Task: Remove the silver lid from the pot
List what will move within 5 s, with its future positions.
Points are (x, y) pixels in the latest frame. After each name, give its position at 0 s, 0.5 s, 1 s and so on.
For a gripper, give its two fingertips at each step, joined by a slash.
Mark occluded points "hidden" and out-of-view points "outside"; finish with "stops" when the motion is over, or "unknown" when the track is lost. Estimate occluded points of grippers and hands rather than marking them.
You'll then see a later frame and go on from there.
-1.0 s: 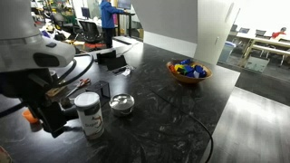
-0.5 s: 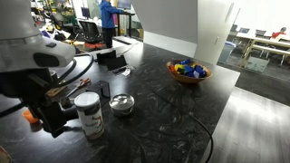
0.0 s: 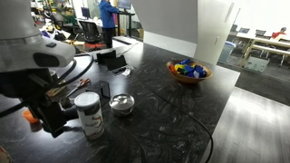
gripper: (59, 134)/(40, 117) (59, 134)/(40, 117) (69, 126)/(50, 110) (100, 102)/(81, 92) (120, 96)/(103, 88) (128, 99)/(113, 91) (125, 99)/(111, 93) (125, 99)/(111, 94) (126, 102)/(112, 97) (127, 104)/(114, 98) (129, 103)/(120, 99)

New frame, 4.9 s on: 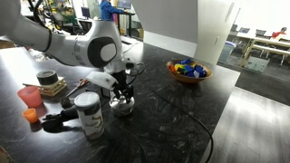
silver pot lid: (122, 101) (124, 103) (125, 101) (119, 94) (107, 81) (95, 67) (87, 65) (85, 75) (94, 83) (93, 87) (91, 89)
gripper: (128, 103)/(119, 99) (127, 103)/(124, 102) (125, 103)/(125, 102) (127, 94)/(127, 94) (121, 78)/(120, 78) (99, 60)/(98, 60) (85, 64)/(85, 64) (85, 73)/(85, 73) (95, 82)/(94, 82) (94, 87)/(94, 87) (93, 87)/(92, 87)

